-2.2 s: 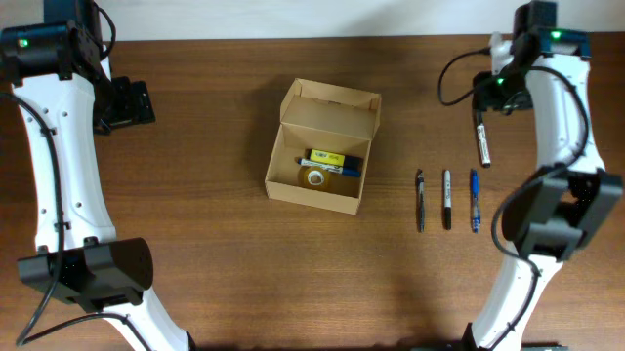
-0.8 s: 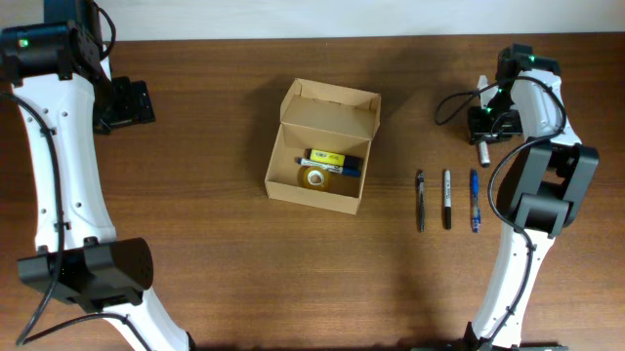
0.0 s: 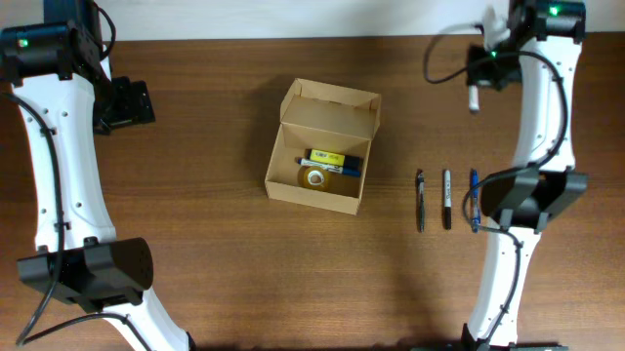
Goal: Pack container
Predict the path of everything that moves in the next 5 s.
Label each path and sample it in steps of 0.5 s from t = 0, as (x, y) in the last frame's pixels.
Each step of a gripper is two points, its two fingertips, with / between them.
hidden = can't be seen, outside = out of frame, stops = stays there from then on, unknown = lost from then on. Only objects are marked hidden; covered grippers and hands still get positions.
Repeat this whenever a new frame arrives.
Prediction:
white marker with black cap: (473, 82) (369, 95) (321, 138) (315, 161) (317, 172) stops
robot's right gripper: (467, 78)/(468, 78) (339, 92)/(339, 92) (331, 146)/(331, 146) (317, 163)/(317, 162) (318, 171)/(319, 169) (317, 156)/(328, 136) (389, 93)/(413, 73) (445, 154)/(476, 148) (422, 175)/(443, 177) (409, 194)/(429, 195) (415, 201)/(426, 202)

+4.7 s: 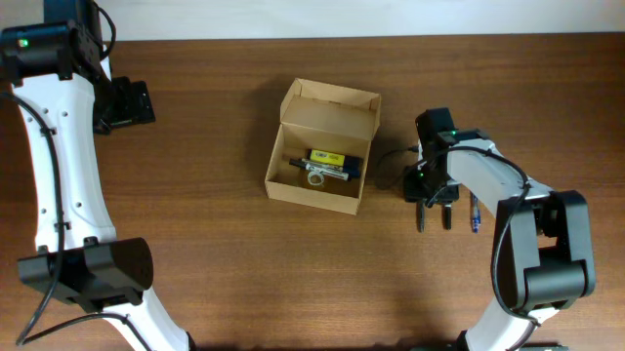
black pen: (420, 201) (420, 201) (424, 179) (405, 97) hidden hidden hidden hidden hidden hidden hidden
robot's right gripper: (411, 199)/(429, 200) (419, 201)/(421, 201) (424, 178)/(424, 178) (394, 97)/(394, 97) (321, 141)/(321, 141) (314, 169)/(315, 168) (316, 177)/(320, 164) (369, 95)/(389, 71) (479, 141)/(500, 139) (446, 184)/(466, 187) (442, 200)/(456, 202)

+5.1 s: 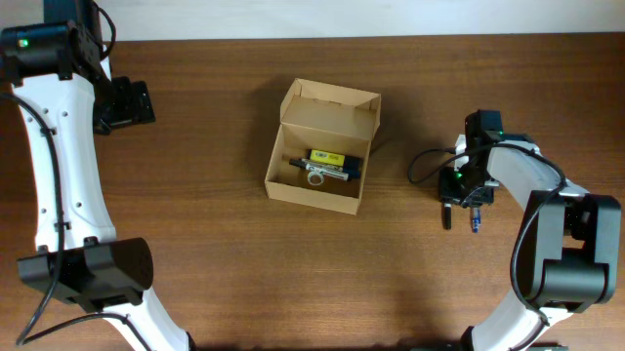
slim gray and black marker: (447, 200) (452, 193) (454, 161) hidden (310, 160) (314, 161) (316, 158) (315, 151) stops
robot's right gripper: (444, 200)/(456, 202) (452, 201)/(453, 201) (456, 132)/(456, 132) (335, 117)/(336, 117) (309, 157)/(309, 157) (313, 156)/(313, 156) (313, 169)/(318, 151) (331, 119)/(348, 92) (507, 88)/(549, 83) (478, 182)/(507, 184) (467, 194)/(479, 196)

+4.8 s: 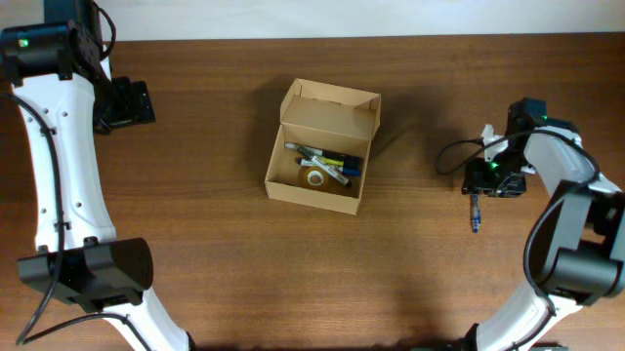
blue pen: (475, 201) (475, 201) (484, 157) (432, 122) (329, 132) (317, 165) (320, 174) (322, 175) stops
robot's left gripper: (84, 135)/(143, 122) (84, 135)/(143, 122) (84, 135)/(143, 122) (84, 135)/(143, 122) (84, 135)/(143, 122) (84, 135)/(143, 122) (84, 135)/(143, 122) (84, 135)/(143, 122) (84, 135)/(143, 122) (83, 130)/(142, 117) (137, 72)/(147, 69)
robot's right gripper: (464, 192)/(486, 194) (475, 196)/(475, 196) (478, 187)/(478, 187) (439, 72)/(439, 72) (306, 135)/(307, 135) (307, 171)/(307, 171) (311, 164)/(311, 164) (320, 185)/(325, 172) (302, 124)/(316, 102) (375, 44)/(379, 42) (473, 58)/(473, 58)

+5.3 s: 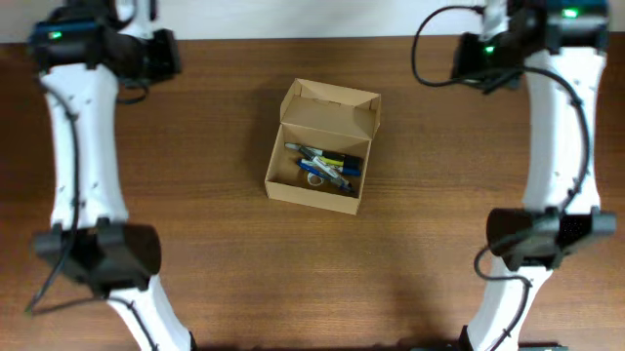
cardboard box with hinged lid: (323, 146) (322, 146) (317, 146) (315, 147) (314, 147) (315, 146) (317, 144) (317, 139) (318, 134) (319, 138) (317, 155)
robot's left gripper: (186, 69)/(186, 69) (236, 112)/(236, 112) (238, 111)/(238, 111) (236, 123)/(236, 123) (266, 133)/(266, 133) (271, 116)/(271, 116) (275, 109)/(275, 109) (276, 107)/(276, 107) (279, 74)/(279, 74) (284, 56)/(284, 56) (282, 78)/(282, 78)
robot's right gripper: (452, 79)/(452, 79) (405, 117)/(405, 117) (369, 110)/(369, 110) (370, 104)/(370, 104) (378, 112)/(378, 112) (373, 114)/(373, 114) (370, 109)/(370, 109) (353, 103)/(353, 103) (350, 87)/(350, 87) (348, 69)/(348, 69) (350, 103)/(350, 103)

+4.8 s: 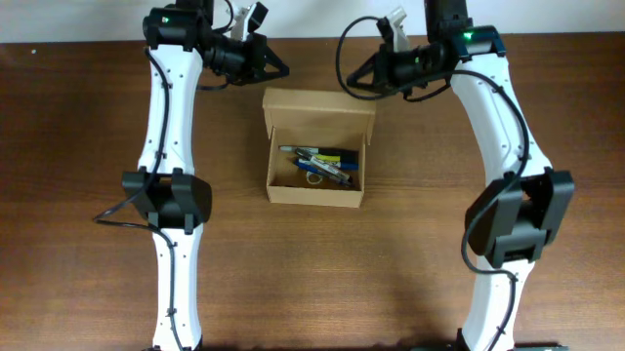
cardboard box with hinged lid: (317, 147) (315, 166) stops
robot's left gripper: (288, 69)/(288, 69) (288, 84)/(288, 84) (273, 106)/(273, 106) (279, 163)/(279, 163) (281, 172)/(281, 172) (278, 167)/(278, 167) (234, 63)/(243, 66) (124, 5)/(206, 24) (122, 17)/(202, 34) stops
robot's right gripper: (349, 83)/(349, 83) (343, 135)/(343, 135) (352, 147)/(352, 147) (348, 147)/(348, 147) (351, 173)/(351, 173) (355, 148)/(355, 148) (457, 17)/(457, 17) outside (497, 9)/(583, 3) (493, 22)/(577, 16) (493, 22)/(577, 16)

